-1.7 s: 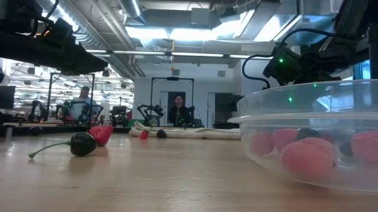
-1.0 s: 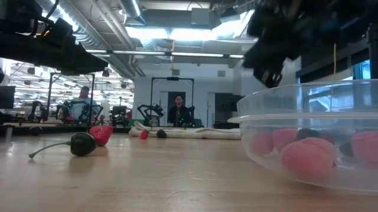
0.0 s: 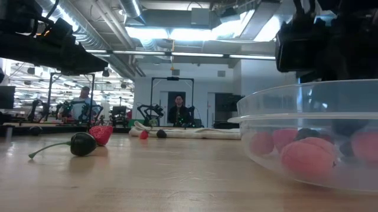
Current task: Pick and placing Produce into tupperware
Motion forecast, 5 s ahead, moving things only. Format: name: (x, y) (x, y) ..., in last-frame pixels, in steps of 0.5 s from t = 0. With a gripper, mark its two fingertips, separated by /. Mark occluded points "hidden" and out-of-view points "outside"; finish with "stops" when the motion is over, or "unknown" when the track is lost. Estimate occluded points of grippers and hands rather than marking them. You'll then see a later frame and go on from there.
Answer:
small dark berry: (350, 128) (349, 140) (348, 152) (348, 155) (349, 153) (349, 151) stops
robot's right gripper: (357, 136)/(350, 145) (357, 137)/(350, 147) (358, 135)/(348, 149) (361, 103)/(347, 126) (246, 44)/(246, 53) (245, 81)/(252, 86) (250, 98)/(261, 100) (256, 125)/(268, 125) (253, 141)/(264, 139) (255, 145)/(264, 143) (257, 144)/(261, 143)

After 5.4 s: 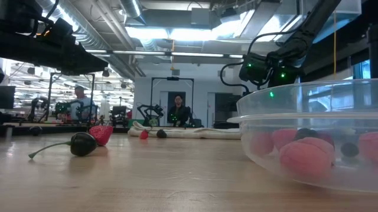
red strawberry: hidden hidden hidden hidden hidden hidden hidden (258, 112) (274, 70) (291, 71) (310, 99)
robot's right gripper: (256, 144)/(260, 143) (256, 144)/(260, 143) (254, 144)/(261, 142) (254, 143)/(261, 141) (250, 141)/(258, 140) (253, 148)/(259, 147) (254, 148)/(259, 147) (259, 118)/(263, 118) (259, 78)/(260, 83) (304, 51)/(292, 67) (325, 135)/(313, 143)

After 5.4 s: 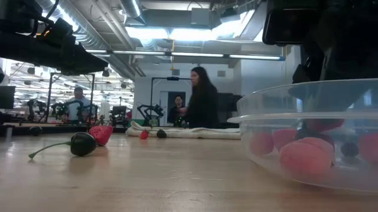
small dark berry: (350, 150) (355, 150) (360, 151) stops
red strawberry: (324, 121) (324, 130) (323, 139) (323, 146) stops
robot's left gripper: (105, 69)/(108, 65) (105, 69)/(108, 65) (105, 69)/(108, 65) (105, 69)/(108, 65) (105, 69)/(108, 64) (105, 69)/(108, 64) (105, 69)/(108, 64) (107, 67)/(108, 62) (109, 48)/(105, 40) (110, 59)/(106, 51) (120, 75)/(109, 69)
robot's right gripper: (325, 133)/(312, 144) (327, 133)/(313, 144) (332, 134)/(315, 149) (357, 121)/(338, 142) (286, 62)/(275, 82) (242, 32)/(239, 40) (260, 58)/(258, 65) (277, 78)/(274, 84) (276, 77)/(273, 82) (274, 78)/(273, 83) (271, 80)/(272, 85)

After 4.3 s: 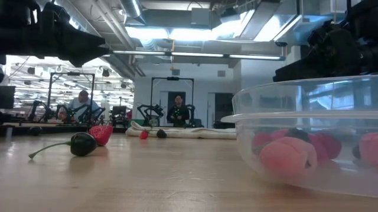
red strawberry: (100, 135) (100, 135) (100, 135) (100, 135) (101, 135) (103, 135) (105, 135) (107, 133) (126, 112) (178, 65) (239, 56)
robot's left gripper: (109, 51)/(105, 42) (115, 71)/(108, 65) (128, 81)/(113, 77) (130, 108)/(110, 108) (124, 132)/(101, 132) (123, 142)/(100, 143) (121, 141)/(104, 142) (121, 139)/(109, 139) (136, 123)/(125, 121) (195, 52)/(187, 46) (263, 45)/(252, 38)
robot's right gripper: (276, 77)/(273, 83) (272, 79)/(272, 84) (269, 81)/(271, 85) (269, 81)/(271, 86) (269, 82)/(271, 86) stops

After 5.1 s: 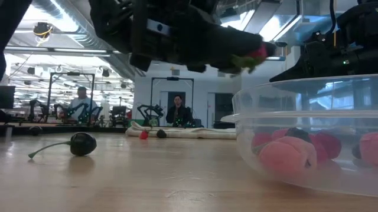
red strawberry: (251, 57) (273, 64) (272, 73) (270, 76) (269, 89) (264, 142) stops
robot's left gripper: (275, 48)/(264, 41) (300, 53)/(289, 48) (294, 79)/(283, 74) (295, 78)/(285, 74) (295, 78)/(285, 74) (297, 79)/(283, 73) (247, 69)/(236, 59) (176, 82)/(169, 75) (157, 113)/(154, 113) (158, 128)/(156, 129) (154, 127)/(152, 129)
robot's right gripper: (270, 85)/(272, 90) (271, 89)/(273, 94) (271, 90)/(273, 95) (271, 90)/(273, 95) (271, 90)/(273, 95) (271, 90)/(273, 95) (271, 91)/(273, 95) (273, 96)/(274, 100) stops

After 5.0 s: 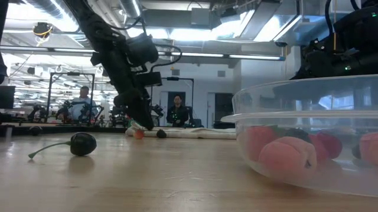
small red raspberry: (139, 134) (137, 135) (136, 135) (136, 135) (136, 135) (136, 135) (136, 135) (136, 135) (157, 104) (192, 77) (233, 58)
robot's left gripper: (154, 127)/(152, 129) (144, 132)/(142, 135) (142, 135)/(139, 137) (142, 138)/(139, 140) (140, 139)/(138, 141) (140, 139)/(138, 140) (140, 139)/(139, 140) (141, 138)/(139, 139) (164, 110)/(162, 110) (194, 53)/(191, 50) (241, 38)/(238, 32)

